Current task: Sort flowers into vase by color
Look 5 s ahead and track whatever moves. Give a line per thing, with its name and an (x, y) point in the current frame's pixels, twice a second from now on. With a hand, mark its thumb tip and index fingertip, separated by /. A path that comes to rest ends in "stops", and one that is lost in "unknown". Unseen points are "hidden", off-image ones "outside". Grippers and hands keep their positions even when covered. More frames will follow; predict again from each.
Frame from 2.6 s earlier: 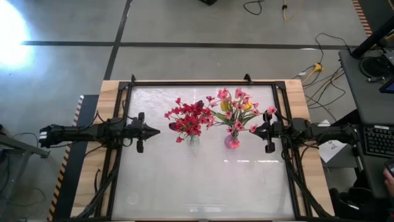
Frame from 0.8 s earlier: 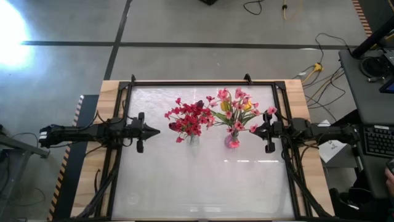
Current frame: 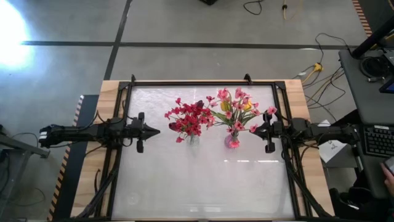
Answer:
black smartphone: (392, 165) (392, 165) (392, 165) (392, 165) (392, 165) (392, 166) (388, 170) (384, 174) stops
human hand: (381, 163)/(385, 181) (381, 163)/(385, 181) (380, 163)/(385, 181) (380, 164)/(386, 181) (380, 164)/(386, 181) (380, 163)/(386, 180) (379, 169)/(383, 180) (369, 180)/(368, 185) (351, 190)/(344, 192) (350, 188)/(345, 189) (355, 190)/(352, 190)

